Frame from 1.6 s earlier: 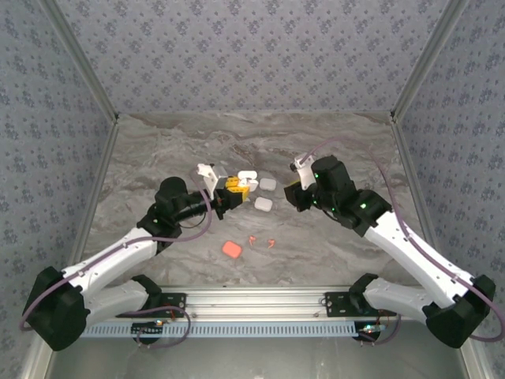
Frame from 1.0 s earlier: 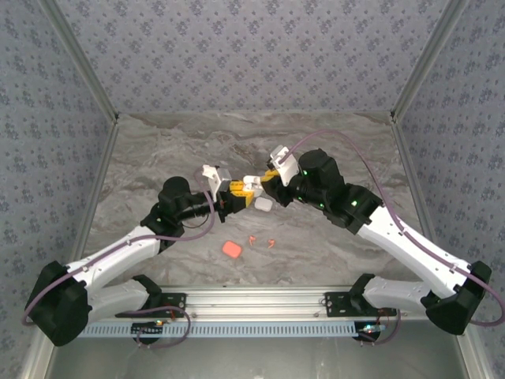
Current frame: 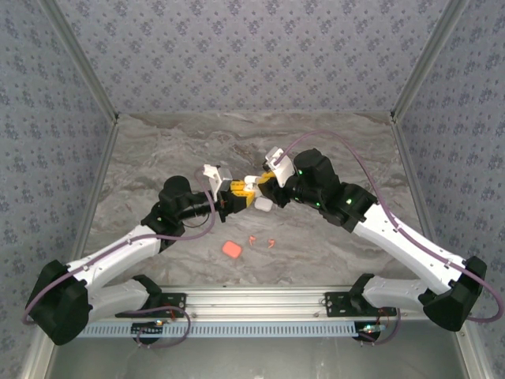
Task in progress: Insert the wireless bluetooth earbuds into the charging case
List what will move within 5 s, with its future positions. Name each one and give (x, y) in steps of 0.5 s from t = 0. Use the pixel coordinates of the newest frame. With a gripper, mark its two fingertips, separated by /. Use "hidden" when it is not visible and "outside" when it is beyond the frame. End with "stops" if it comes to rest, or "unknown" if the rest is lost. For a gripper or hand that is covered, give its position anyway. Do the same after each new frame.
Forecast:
white charging case: (253, 186) (254, 184) (254, 182) (255, 181) (255, 181) (256, 183) (256, 187) (240, 195) (242, 197) (245, 198) (245, 199)
robot's left gripper: (252, 188)/(254, 193) (252, 189)/(254, 193) (253, 188)/(255, 192) (253, 184)/(255, 188) (253, 184)/(255, 188) (254, 184)/(256, 189) (254, 183)/(257, 186) (233, 194)/(236, 195) (241, 197)/(244, 197) (231, 195)/(243, 195) (205, 172)/(224, 174)
robot's right gripper: (259, 182)/(263, 177) (260, 184)/(264, 180) (260, 188)/(267, 180) (266, 181)/(284, 164) (253, 193)/(264, 179) (259, 195)/(267, 175) (278, 182)/(301, 169) (286, 183)/(312, 173) (286, 187)/(312, 177) (286, 189)/(312, 179) (251, 234)/(272, 216)

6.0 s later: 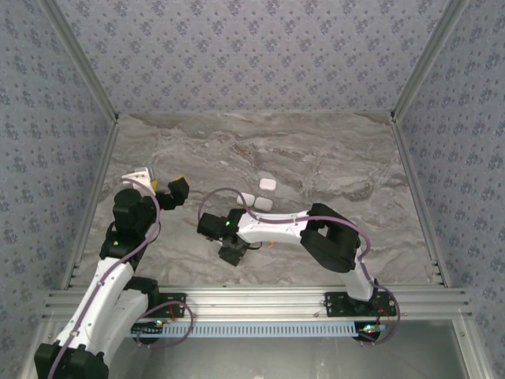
orange charging case: hidden hidden (259, 182) (264, 172) (263, 173) (264, 174) (262, 172) (263, 173) (265, 174) (246, 175) (228, 177)
robot's left gripper: (156, 181)/(182, 177) (164, 182)/(188, 179) (212, 166)/(228, 173) (243, 171)/(253, 179) (259, 172)/(264, 176) (263, 174)/(265, 176) (257, 173)/(259, 175) (260, 175)/(262, 177) (261, 177)/(263, 179) (243, 177)/(246, 180) (221, 182)/(225, 185)
robot's right gripper: (234, 256)/(242, 243) (239, 243)/(246, 234) (263, 188)/(272, 180) (267, 180)/(274, 170) (265, 182)/(272, 172) (267, 186)/(280, 168) (273, 181)/(289, 164) (270, 172)/(287, 161) (271, 163)/(289, 155) (281, 171)/(301, 164) (256, 219)/(266, 213)

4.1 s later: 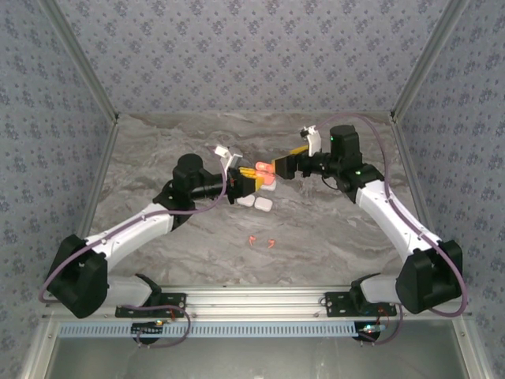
orange charging case: (265, 174) (241, 176) (225, 177) (223, 178) (224, 179) (224, 179) (228, 179) (237, 186) (248, 193) stops
orange earbud: (252, 239) (252, 239) (252, 239) hidden hidden hidden hidden hidden (247, 186) (244, 190) (244, 192)
robot's left gripper: (260, 176)/(262, 179) (239, 178)/(242, 181) (220, 181)/(224, 184) (220, 183)/(224, 186) (221, 183)/(225, 186) (221, 183)/(225, 186) (223, 183)/(227, 186) (239, 190)/(242, 194) (244, 196)/(246, 200) stops
robot's right gripper: (273, 162)/(291, 154) (278, 181)/(296, 175) (253, 224)/(263, 218) (245, 235)/(253, 229) (247, 239)/(254, 232) (249, 241)/(253, 238) (254, 223)/(258, 220) (266, 181)/(270, 177) (249, 185)/(253, 181) (246, 190)/(249, 185) (242, 196)/(249, 186)

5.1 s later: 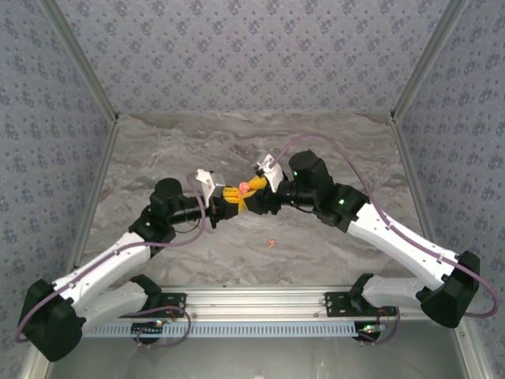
orange charging case: (248, 193) (242, 188) (236, 182) (231, 178) (229, 178) (240, 178) (251, 185) (256, 189) stops
orange earbud: (244, 193) (238, 188) (232, 184) (226, 180) (224, 180) (235, 179) (246, 185) (251, 188) stops
orange earbud: (271, 243) hidden hidden hidden hidden (274, 192) (268, 187) (263, 185) stops
robot's left gripper: (244, 196)/(246, 200) (239, 188)/(242, 192) (227, 182)/(230, 187) (227, 182)/(230, 187) (225, 182)/(228, 187) (233, 182)/(236, 186) (250, 190)/(251, 194) stops
robot's right gripper: (242, 197)/(250, 185) (263, 185)/(278, 173) (267, 229)/(281, 226) (268, 245)/(279, 241) (269, 242)/(274, 241) (273, 208)/(278, 204) (272, 181)/(277, 176) (267, 184)/(271, 179) (265, 185)/(270, 179) (264, 192)/(268, 186) (264, 196)/(269, 186)

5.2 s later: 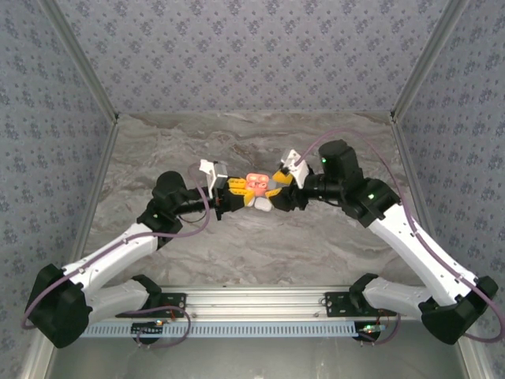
orange charging case: (256, 185) (255, 184) (256, 185) (255, 182) (250, 165) (251, 176) (250, 181) stops
robot's left gripper: (252, 187)/(253, 192) (250, 187)/(252, 192) (251, 187)/(252, 192) (252, 186)/(254, 190) (246, 164)/(249, 165) (248, 179)/(251, 179) (246, 181)/(252, 180) (233, 175)/(247, 175) (185, 172)/(211, 174) (148, 187)/(177, 183) (136, 194)/(165, 190)
robot's right gripper: (267, 194)/(274, 179) (263, 191)/(274, 173) (254, 201)/(260, 181) (267, 192)/(284, 175) (293, 202)/(319, 199) (295, 209)/(321, 207) (295, 209)/(321, 207) (306, 204)/(333, 203) (339, 182)/(367, 187) (349, 192)/(376, 200) (337, 187)/(363, 189)

